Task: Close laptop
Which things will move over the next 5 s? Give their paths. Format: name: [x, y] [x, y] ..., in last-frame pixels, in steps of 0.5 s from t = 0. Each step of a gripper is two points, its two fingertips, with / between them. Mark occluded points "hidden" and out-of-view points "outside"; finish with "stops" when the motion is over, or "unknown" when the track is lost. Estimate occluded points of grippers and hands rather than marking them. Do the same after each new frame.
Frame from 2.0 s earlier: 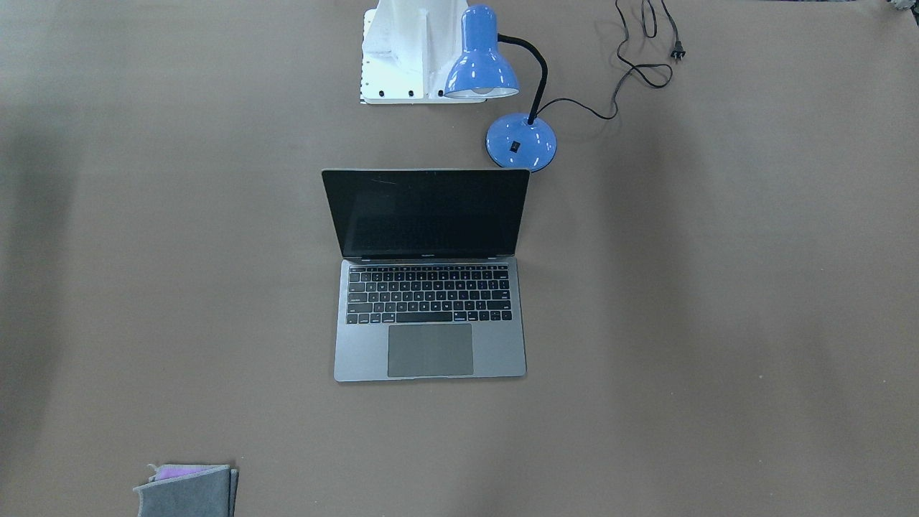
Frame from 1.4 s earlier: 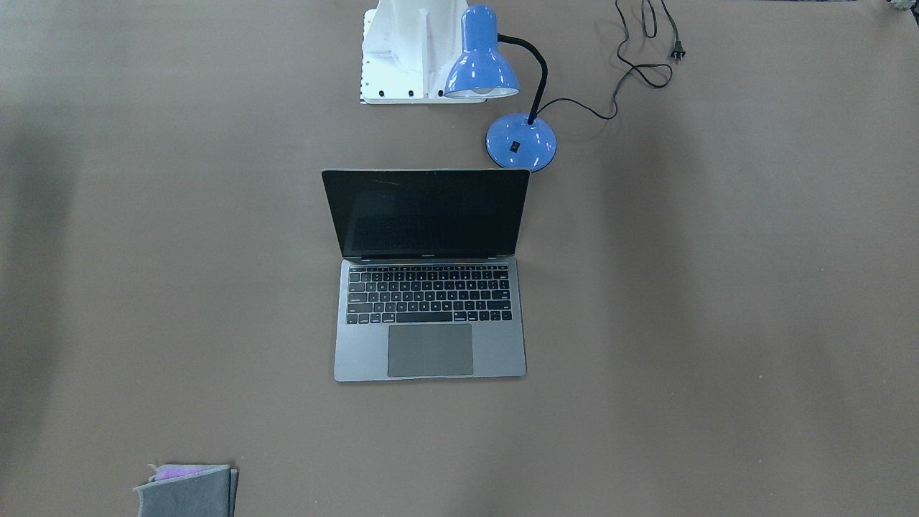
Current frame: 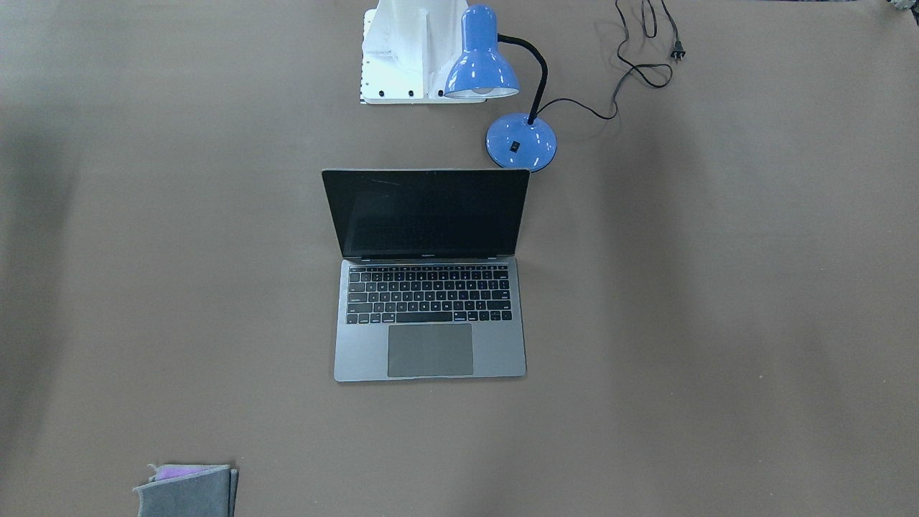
grey laptop: [428, 274] [428, 274] [428, 274] [428, 274] [428, 274] [428, 274] [428, 274] [428, 281] [429, 291] [429, 302] [429, 316]
robot's left gripper: outside outside [908, 149]/[852, 145] [713, 145]/[664, 144] [600, 142]/[575, 142] [547, 158]/[547, 158] [529, 165]/[529, 165] [520, 166]/[520, 166] [515, 179]/[515, 179] [518, 209]/[518, 209] [527, 258]/[527, 258]
robot's right gripper: outside outside [79, 185]/[20, 194] [247, 142]/[198, 147] [302, 131]/[291, 132] [322, 143]/[322, 143] [326, 155]/[326, 155] [329, 167]/[329, 167] [327, 190]/[327, 190] [330, 221]/[330, 221] [341, 264]/[341, 264]

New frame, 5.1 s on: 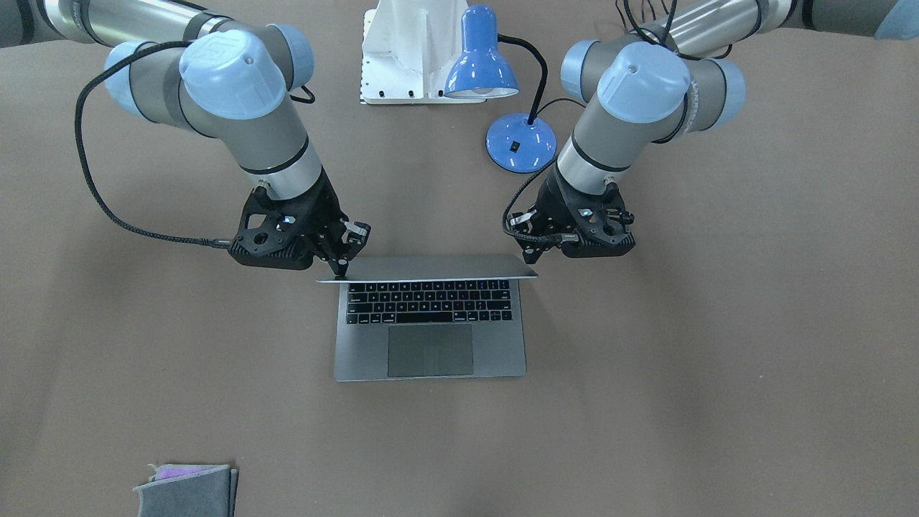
robot's left gripper: [527, 264]/[527, 264] [529, 313]/[529, 313] [526, 353]/[526, 353] [528, 364]/[528, 364] [520, 358]/[520, 358] [598, 307]/[585, 307] [766, 244]/[709, 239] outside/[865, 195] outside outside outside
robot's right gripper: [342, 270]/[342, 270] [350, 310]/[350, 310] [358, 348]/[358, 348] [357, 354]/[357, 354] [347, 350]/[347, 350] [207, 331]/[197, 330] [75, 304]/[31, 304] outside outside outside outside

